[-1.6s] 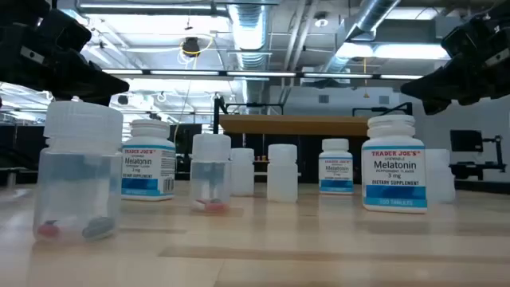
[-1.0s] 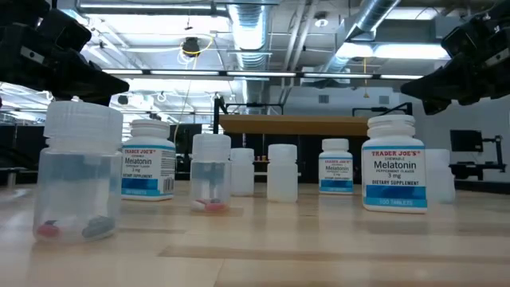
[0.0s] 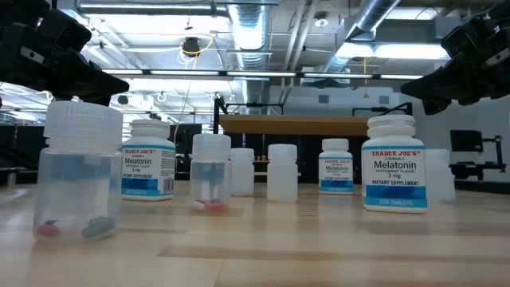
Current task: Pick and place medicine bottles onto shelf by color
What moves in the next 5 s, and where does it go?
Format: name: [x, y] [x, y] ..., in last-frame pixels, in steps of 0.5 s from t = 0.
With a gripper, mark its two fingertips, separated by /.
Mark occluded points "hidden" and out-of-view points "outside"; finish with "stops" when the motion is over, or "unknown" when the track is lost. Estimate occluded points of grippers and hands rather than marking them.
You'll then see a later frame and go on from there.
robot's left gripper: [127, 88]/[127, 88] [127, 88]/[127, 88] [127, 88]/[127, 88] [138, 78]/[138, 78] [143, 78]/[143, 78] [142, 83]/[142, 83] [141, 86]/[141, 86] [143, 60]/[143, 55] [144, 57]/[140, 40] [168, 26]/[161, 9] [228, 44]/[219, 35]
robot's right gripper: [403, 92]/[401, 93] [403, 92]/[401, 93] [403, 92]/[401, 94] [399, 54]/[397, 55] [399, 55]/[398, 56] [400, 60]/[398, 62] [400, 47]/[398, 50] [414, 12]/[405, 22] outside/[401, 14] outside/[407, 10] [403, 29]/[394, 45]

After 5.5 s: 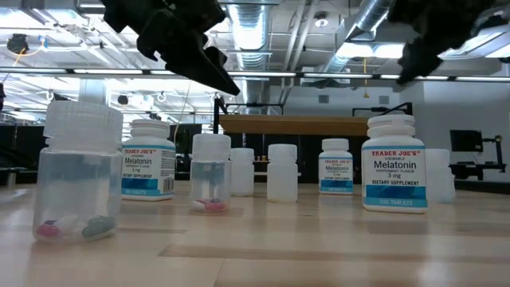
small translucent white bottle: [437, 176] [437, 176] [437, 176] [437, 176] [437, 176] [420, 144] [374, 87] [347, 85] [354, 106] [353, 108] [353, 112]
robot's right gripper: [410, 73]/[401, 86] [436, 122]/[426, 130] [438, 147]/[422, 153] [449, 173]/[431, 174] [439, 170]/[424, 172] [433, 153]/[424, 155] [366, 85]/[361, 87] [343, 78]/[344, 78] [351, 109]/[353, 110] [348, 109]/[352, 110] [340, 101]/[346, 101]

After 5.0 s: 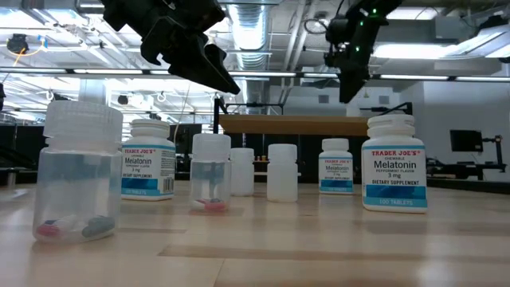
melatonin bottle with blue label: [335, 167] [335, 167] [335, 167] [335, 167] [335, 167] [335, 167] [335, 167] [335, 167] [333, 166] [325, 151] [301, 88]
robot's right gripper: [340, 101]/[346, 101] [347, 55]/[353, 62] [362, 9]/[360, 26] [416, 26]/[410, 45] [379, 74]/[378, 90] [344, 120]/[348, 124] [332, 131]/[336, 133] [332, 137]/[337, 139] [332, 160]/[335, 157] [327, 147]/[329, 147] [295, 59]/[297, 64]

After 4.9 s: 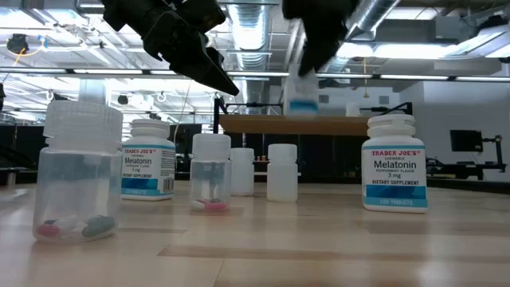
melatonin bottle with blue label: [301, 91] [301, 75] [281, 87] [271, 96] [269, 102] [268, 105] stops
robot's left gripper: [237, 93]/[229, 89] [237, 93]/[229, 89] [237, 93]/[230, 89] [237, 93]/[229, 89] [237, 93]/[229, 90] [237, 93]/[229, 90] [237, 93]/[229, 90] [237, 93]/[230, 89] [208, 78]/[196, 69] [158, 64]/[135, 46] [171, 121]/[136, 118]
robot's right gripper: [301, 75]/[302, 80] [298, 58]/[301, 60] [280, 75]/[283, 79] [270, 87]/[273, 90] [269, 96]/[273, 99] [266, 94]/[272, 98] [273, 57]/[278, 64] [304, 12]/[304, 29] outside outside/[390, 1] outside/[397, 20]

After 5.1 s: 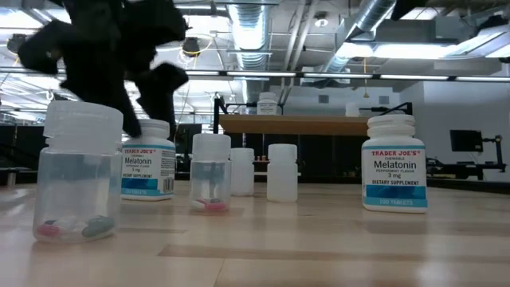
melatonin bottle with blue label: [148, 160] [148, 160] [200, 89] [252, 59] [260, 77] [265, 99] [265, 100] [268, 100] stops
robot's left gripper: [173, 137]/[139, 139] [171, 156]/[145, 161] [217, 89]/[205, 87] [261, 49]/[260, 47] [273, 72]/[272, 71] [270, 102]/[270, 101] [271, 103]/[271, 104] [278, 99]/[278, 100] [283, 90]/[283, 92] [270, 80]/[266, 79] [264, 88]/[261, 87]

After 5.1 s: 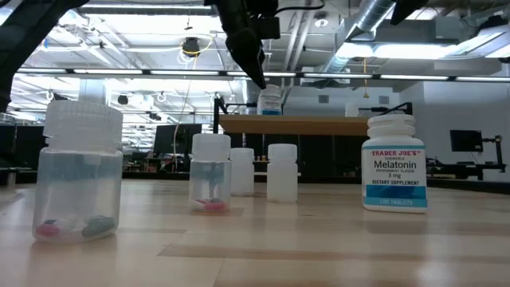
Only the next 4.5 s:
robot's left gripper: [264, 89]/[261, 87] [264, 100]/[261, 99] [262, 101]/[259, 101] [259, 100]/[257, 102] [263, 97]/[258, 98] [237, 79]/[229, 72] [253, 55]/[238, 38] [219, 57]/[203, 37] [160, 74]/[140, 54] [163, 75]/[146, 62]
robot's right gripper: [404, 4]/[394, 24] [404, 4]/[394, 24] [403, 4]/[394, 24] [403, 4]/[394, 24] [403, 4]/[394, 24] [397, 18]/[390, 35] [434, 29]/[425, 44] [442, 52]/[423, 73] [456, 121]/[439, 133] [476, 181]/[444, 189]

